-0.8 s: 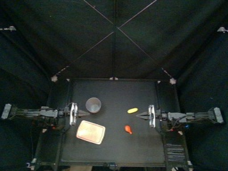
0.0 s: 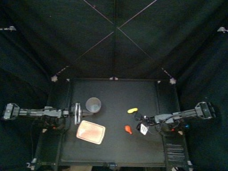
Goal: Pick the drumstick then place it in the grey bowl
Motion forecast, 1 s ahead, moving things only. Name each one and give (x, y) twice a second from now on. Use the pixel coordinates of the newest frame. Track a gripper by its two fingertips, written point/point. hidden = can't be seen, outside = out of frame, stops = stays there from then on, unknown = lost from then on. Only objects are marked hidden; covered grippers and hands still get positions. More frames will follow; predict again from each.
right gripper: (136, 129)/(136, 127) (129, 131)/(134, 124) (127, 133)/(133, 125)

